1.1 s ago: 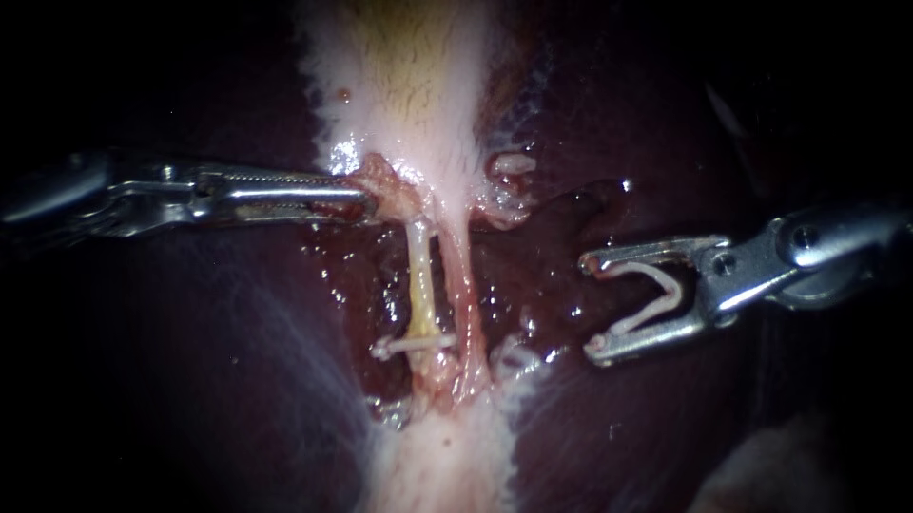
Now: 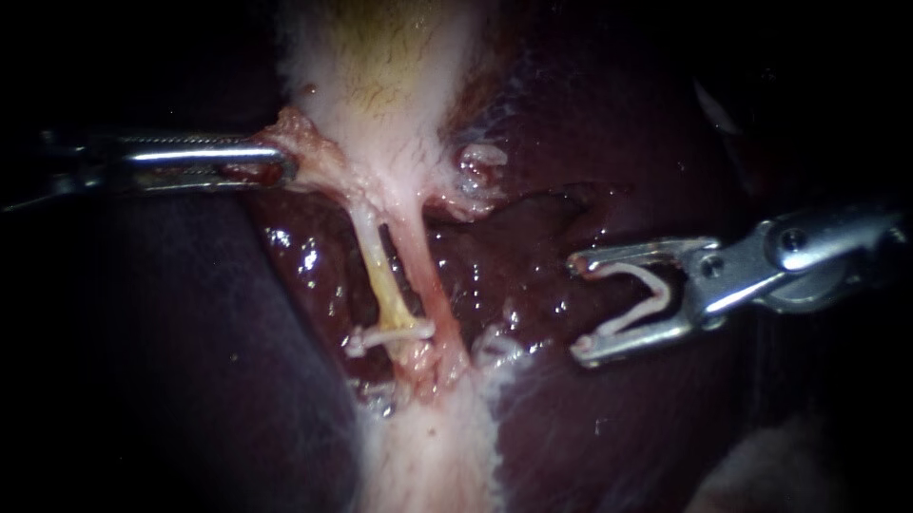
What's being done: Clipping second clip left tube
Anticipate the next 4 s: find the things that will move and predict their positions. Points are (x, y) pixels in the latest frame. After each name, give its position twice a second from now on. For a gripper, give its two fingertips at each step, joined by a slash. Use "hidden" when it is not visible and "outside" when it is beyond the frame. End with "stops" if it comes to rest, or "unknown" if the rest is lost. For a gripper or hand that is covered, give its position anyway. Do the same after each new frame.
white surgical clip: (628, 305) (526, 316) (448, 319) (438, 316) (408, 313) (391, 345) (376, 383) (367, 388) (364, 370)
white surgical clip: (389, 338) (389, 338) (389, 338) (389, 338) (389, 338) (384, 349) (372, 376) (369, 383) (372, 372)
yellowish duct: (384, 276) (384, 276) (384, 276) (384, 276) (384, 276) (379, 286) (369, 310) (369, 316) (375, 308)
right gripper: (572, 264)/(578, 355) (477, 280)/(470, 365) (408, 286)/(393, 363) (404, 282)/(387, 357) (384, 281)/(362, 355) (351, 316)/(342, 391) (328, 353)/(326, 435) (315, 370)/(318, 426) (312, 370)/(315, 388)

